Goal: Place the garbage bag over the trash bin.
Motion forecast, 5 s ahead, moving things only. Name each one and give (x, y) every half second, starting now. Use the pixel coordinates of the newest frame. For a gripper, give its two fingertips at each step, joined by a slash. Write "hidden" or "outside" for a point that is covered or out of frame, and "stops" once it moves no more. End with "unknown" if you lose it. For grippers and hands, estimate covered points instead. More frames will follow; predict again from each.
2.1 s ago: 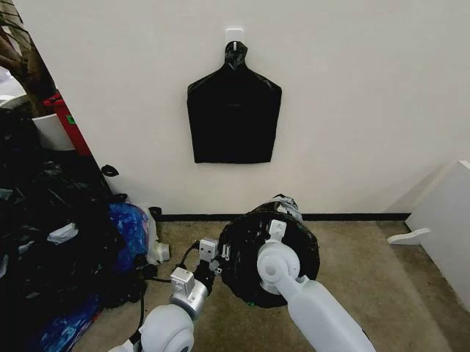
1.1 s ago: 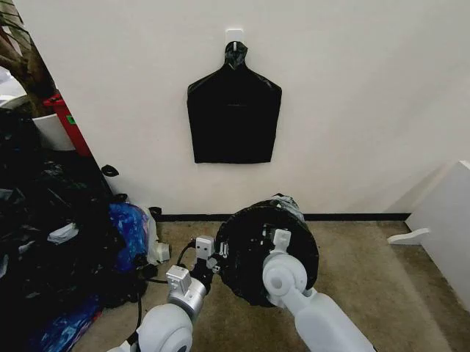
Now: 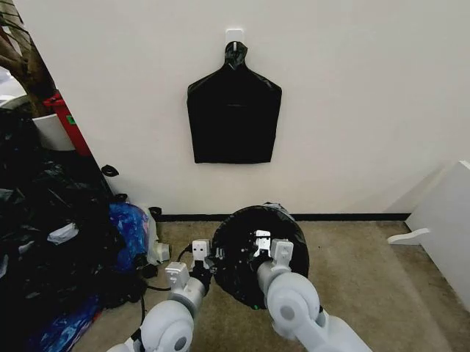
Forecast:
black garbage bag: (261, 256) (248, 258) (242, 265) (246, 271) (255, 269) stops
round trash bin: (261, 254) (248, 257) (242, 264) (246, 269) (255, 268) stops
robot's left gripper: (223, 239)/(223, 239) (215, 246)/(215, 246) (208, 258)/(208, 258) (215, 257)/(215, 257) (221, 257)/(221, 257) (223, 260)/(223, 260) (217, 263)/(226, 260) (204, 266)/(228, 260) (200, 268)/(226, 261) (200, 266)/(225, 259) (204, 266)/(228, 258)
robot's right gripper: (241, 242)/(241, 242) (258, 218)/(257, 218) (313, 194)/(297, 198) (347, 233)/(317, 234) (352, 234)/(323, 234) (354, 234)/(325, 232) (352, 229)/(323, 227) (349, 230)/(320, 227) (343, 228)/(315, 226) (326, 237)/(298, 239) (257, 270)/(233, 291)

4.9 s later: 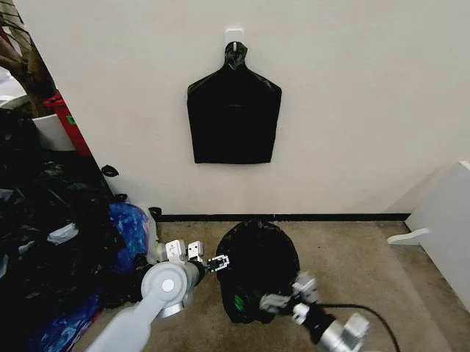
robot's left gripper: (204, 267)/(228, 258) (206, 265)/(230, 257) (208, 266)/(232, 257) (211, 265)/(235, 256) (213, 263)/(236, 253) (213, 259)/(237, 250) (215, 253)/(239, 245) (210, 241)/(234, 234) (190, 216)/(214, 222) (191, 223)/(207, 235) (202, 232)/(216, 244)
robot's right gripper: (272, 263)/(247, 281) (235, 274)/(211, 297) (242, 271)/(216, 287) (231, 276)/(205, 294) (232, 277)/(207, 295) (232, 279)/(208, 297) (231, 277)/(207, 295) (234, 256)/(207, 273) (279, 225)/(249, 234) (302, 222)/(273, 227) (305, 225)/(277, 229)

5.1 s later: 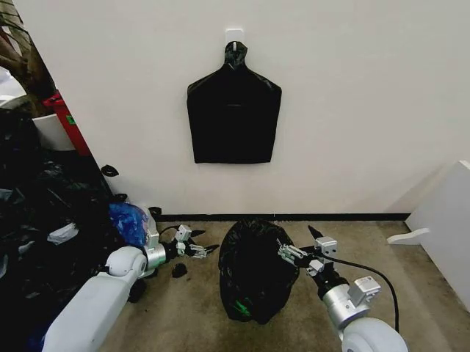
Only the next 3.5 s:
black garbage bag: (258, 270) (258, 270) (263, 273) (264, 276) stops
round trash bin: (258, 269) (258, 269) (263, 272) (264, 276) stops
robot's left gripper: (203, 233)/(216, 245) (209, 235)/(221, 248) (216, 242)/(228, 256) (215, 256)/(228, 271) (212, 249)/(224, 264) (205, 241)/(218, 257) (157, 198)/(185, 204) (116, 223)/(153, 227)
robot's right gripper: (305, 225)/(276, 229) (307, 226)/(279, 230) (306, 229)/(278, 232) (304, 230)/(276, 233) (300, 229)/(272, 233) (302, 228)/(273, 231) (332, 229)/(301, 230) (353, 248)/(320, 249)

